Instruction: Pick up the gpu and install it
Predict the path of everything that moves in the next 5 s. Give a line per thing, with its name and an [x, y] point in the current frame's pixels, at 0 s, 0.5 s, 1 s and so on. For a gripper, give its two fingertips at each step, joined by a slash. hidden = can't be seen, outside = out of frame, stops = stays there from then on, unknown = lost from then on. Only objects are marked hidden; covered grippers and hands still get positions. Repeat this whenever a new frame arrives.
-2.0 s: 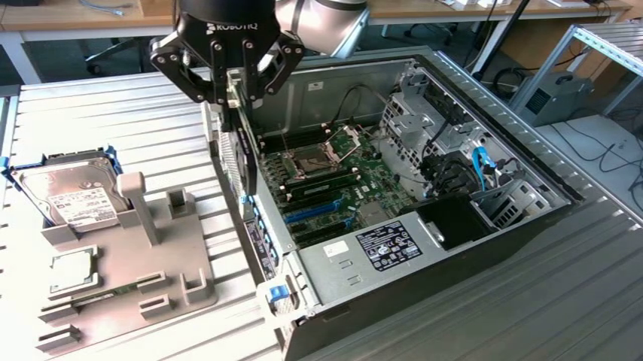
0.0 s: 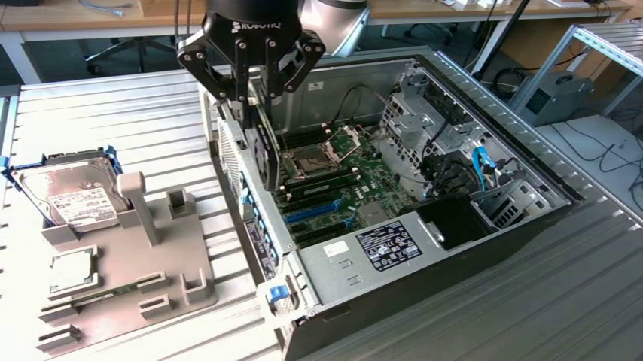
graphics card: [262, 139] [265, 139] [267, 139] [270, 139] [273, 138] [276, 137] [280, 137] [284, 135] [291, 134] [297, 133] [300, 131]
gripper: [264, 122]/[248, 124] [266, 122]/[251, 124] [269, 121]/[253, 124] [271, 121]/[256, 123] [274, 120]/[259, 123] [278, 120]/[263, 122] [281, 119]/[266, 122] [285, 119]/[271, 121] [291, 117]/[277, 119] [299, 115]/[285, 117] [302, 114]/[287, 116]

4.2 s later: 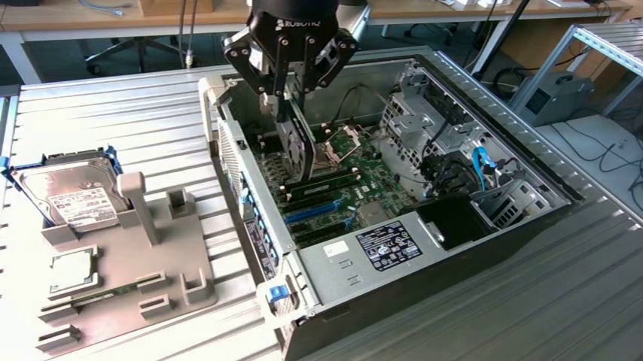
graphics card: [294, 133] [298, 132] [302, 130] [307, 129] [311, 128] [315, 126] [318, 126] [320, 126] [322, 127] stops
gripper: [295, 116]/[280, 118] [300, 115]/[286, 117] [303, 114]/[289, 116] [307, 113]/[293, 115] [310, 112]/[296, 114] [314, 111]/[301, 112] [318, 110]/[304, 112] [320, 110]/[306, 112] [321, 111]/[308, 113] stops

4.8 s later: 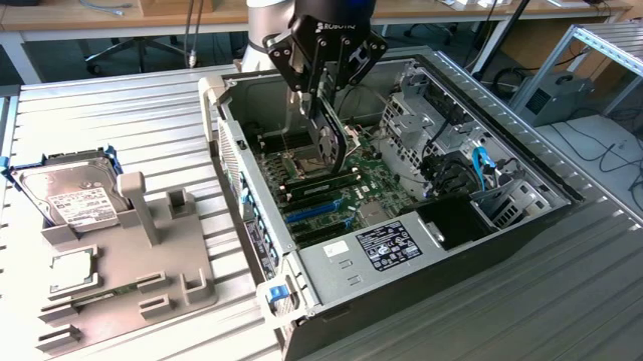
graphics card: [325, 129] [326, 129] [327, 129] [328, 129] [330, 129] [332, 130] [335, 130] [337, 131] stops
gripper: [324, 112]/[311, 114] [325, 112]/[312, 114] [326, 113]/[313, 115] [327, 113]/[314, 115] [329, 114]/[316, 116] [332, 114]/[319, 116] [334, 114]/[321, 116] [335, 114]/[323, 116] [337, 115]/[325, 116] stops

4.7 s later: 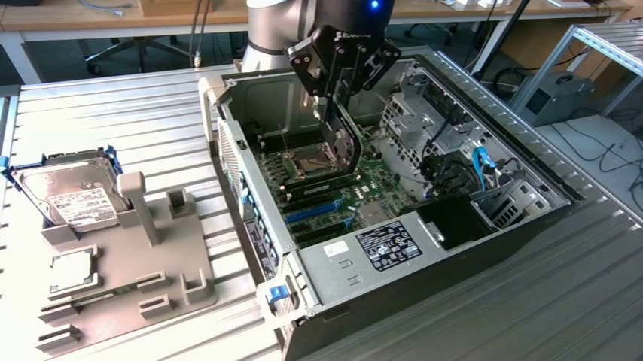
graphics card: [341, 131] [343, 132] [345, 133] [347, 135] [350, 137] [352, 138] [354, 140] [356, 140] [358, 141] stops
gripper: [339, 115]/[327, 117] [341, 115]/[329, 117] [343, 116]/[330, 118] [344, 116]/[332, 118] [348, 118]/[336, 120] [351, 121]/[340, 123] [354, 125]/[343, 127] [356, 126]/[345, 128] [358, 127]/[347, 129] stops

